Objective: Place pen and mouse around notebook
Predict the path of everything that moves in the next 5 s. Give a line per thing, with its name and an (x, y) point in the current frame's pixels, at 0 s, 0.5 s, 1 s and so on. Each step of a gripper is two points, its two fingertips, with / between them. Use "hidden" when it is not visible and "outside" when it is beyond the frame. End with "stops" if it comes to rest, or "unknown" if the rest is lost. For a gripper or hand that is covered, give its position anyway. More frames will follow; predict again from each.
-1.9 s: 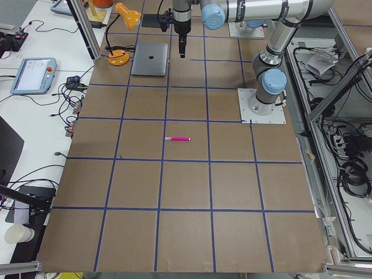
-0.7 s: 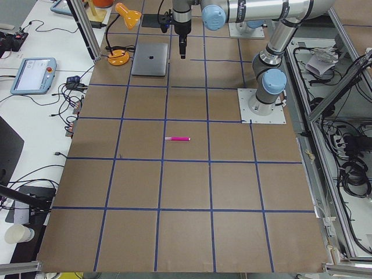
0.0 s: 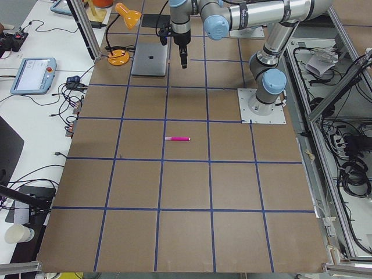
pink pen: (177, 139) (177, 139) (177, 139) (177, 139) (177, 139) (177, 139) (177, 139) (177, 140) (172, 137) (164, 122) (159, 100)
white computer mouse: hidden hidden hidden hidden (185, 7) (185, 7) (185, 7) hidden (160, 1) (159, 7) (157, 16)
robot's left gripper: (185, 68)/(184, 56) (187, 77)/(185, 65) (184, 97)/(182, 84) (176, 120)/(177, 106) (176, 138)/(178, 123) (176, 143)/(177, 129) (176, 144)/(177, 134) (177, 141)/(177, 138) (173, 140)/(173, 138) (160, 125)/(160, 123) (156, 100)/(155, 98)
robot's right gripper: outside outside outside outside (186, 7)/(187, 0) (184, 10)/(185, 3) (184, 11)/(185, 4) (183, 9)/(183, 5) (169, 0)/outside (155, 17)/(156, 12) (155, 23)/(156, 18)

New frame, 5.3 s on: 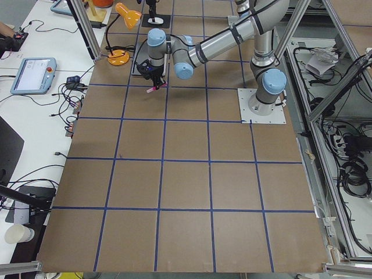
pink pen: (156, 88) (163, 78) (170, 67) (176, 58) (179, 57) stops
robot's left gripper: (158, 89)/(156, 87) (164, 72)/(162, 71) (171, 63)/(169, 63) (178, 60)/(176, 60) (181, 60)/(179, 60) (182, 59)/(180, 59) (183, 59)/(180, 59) (184, 56)/(172, 53) (173, 55)/(163, 49) (167, 57)/(159, 48) (165, 60)/(160, 50)
robot's right gripper: (154, 23)/(156, 17) (153, 14)/(154, 6) (158, 3)/outside outside outside outside stops

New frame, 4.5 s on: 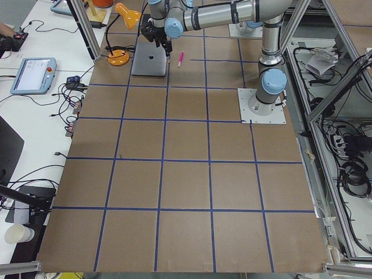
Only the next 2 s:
robot's left gripper: (168, 57)/(159, 48) (165, 60)/(160, 49) (172, 60)/(169, 49) (177, 57)/(176, 45) (180, 57)/(179, 45)

